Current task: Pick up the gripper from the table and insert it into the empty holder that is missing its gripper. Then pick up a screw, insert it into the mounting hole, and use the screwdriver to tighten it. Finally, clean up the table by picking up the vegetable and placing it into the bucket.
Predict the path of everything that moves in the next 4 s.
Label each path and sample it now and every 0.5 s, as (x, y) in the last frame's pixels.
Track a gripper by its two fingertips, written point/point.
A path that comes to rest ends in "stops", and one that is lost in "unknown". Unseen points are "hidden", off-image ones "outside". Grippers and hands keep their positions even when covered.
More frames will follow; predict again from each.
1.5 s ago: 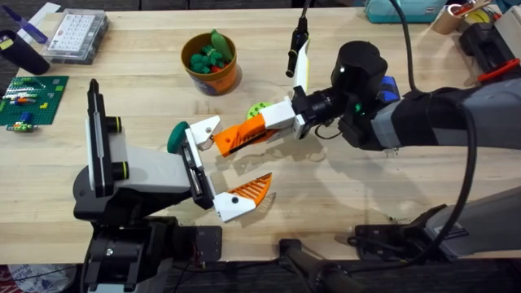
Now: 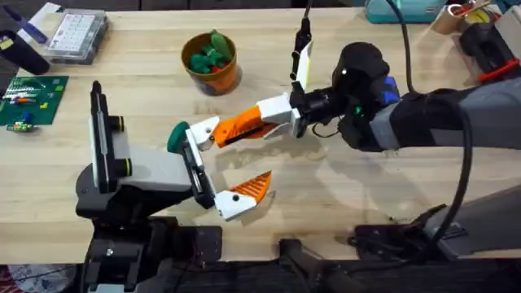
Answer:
orange gripper finger: (241, 131) (235, 133) (229, 132) (225, 129) (227, 130) (232, 132) stops
left gripper: (272, 171)/(220, 117) (271, 170)/(219, 118) (269, 167)/(217, 117) (267, 160)/(212, 114) (269, 163)/(215, 115) (272, 171)/(220, 118) stops
right gripper: (225, 134)/(230, 141) (219, 134)/(225, 141) (208, 136)/(215, 142) (202, 135)/(212, 143) (206, 136)/(220, 146) (221, 127)/(232, 142) (227, 124)/(236, 141) (225, 132)/(233, 141) (222, 134)/(230, 141)

